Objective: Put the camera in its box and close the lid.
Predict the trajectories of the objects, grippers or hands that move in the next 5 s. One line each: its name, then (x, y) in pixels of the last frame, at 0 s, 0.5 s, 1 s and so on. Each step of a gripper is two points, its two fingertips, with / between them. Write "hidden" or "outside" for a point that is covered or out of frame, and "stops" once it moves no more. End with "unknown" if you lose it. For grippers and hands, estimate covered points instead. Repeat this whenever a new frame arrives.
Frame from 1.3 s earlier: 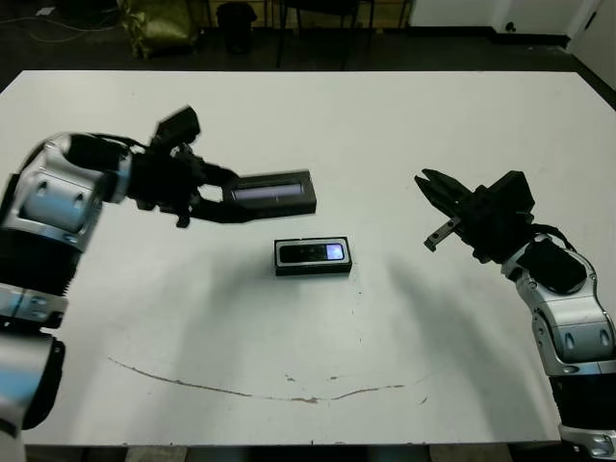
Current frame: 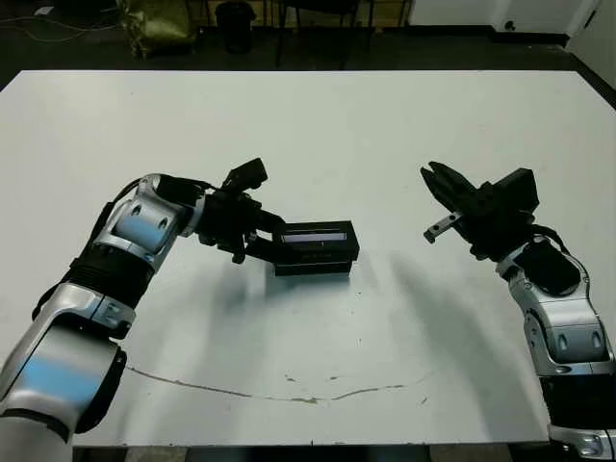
black box lid with window: (316, 243) (317, 245) (319, 248) (317, 248) (315, 248) (313, 250) (313, 252) stops
left gripper: (293, 230)/(302, 256) (296, 231)/(304, 258) (299, 233)/(306, 260) (297, 232)/(304, 260) (294, 231)/(301, 260) (291, 233)/(298, 262) (289, 237)/(297, 266) (289, 239)/(296, 270) (289, 242)/(295, 273) (279, 210)/(296, 249) (268, 177)/(298, 225)

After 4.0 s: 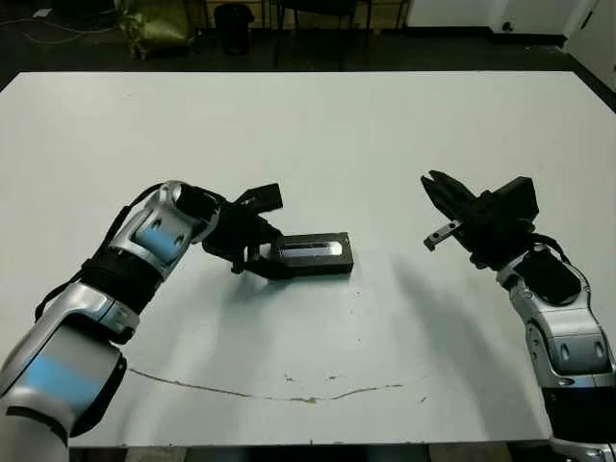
left gripper: (289, 242)/(295, 273) (279, 210)/(296, 249) (268, 177)/(298, 225) (258, 145)/(300, 200) (272, 180)/(302, 216) (287, 215)/(303, 232) (299, 243)/(305, 244) (305, 245)/(311, 247) (300, 236)/(308, 237) (239, 184)/(248, 184) (169, 174)/(177, 173)
right gripper: (421, 176)/(429, 170) (421, 177)/(429, 171) (421, 178)/(429, 172) (421, 179)/(428, 173) (420, 179)/(428, 174) (419, 180)/(428, 174) (418, 179)/(427, 173) (417, 178)/(425, 172) (417, 179)/(426, 173) (425, 171)/(434, 166) (432, 186)/(442, 182)

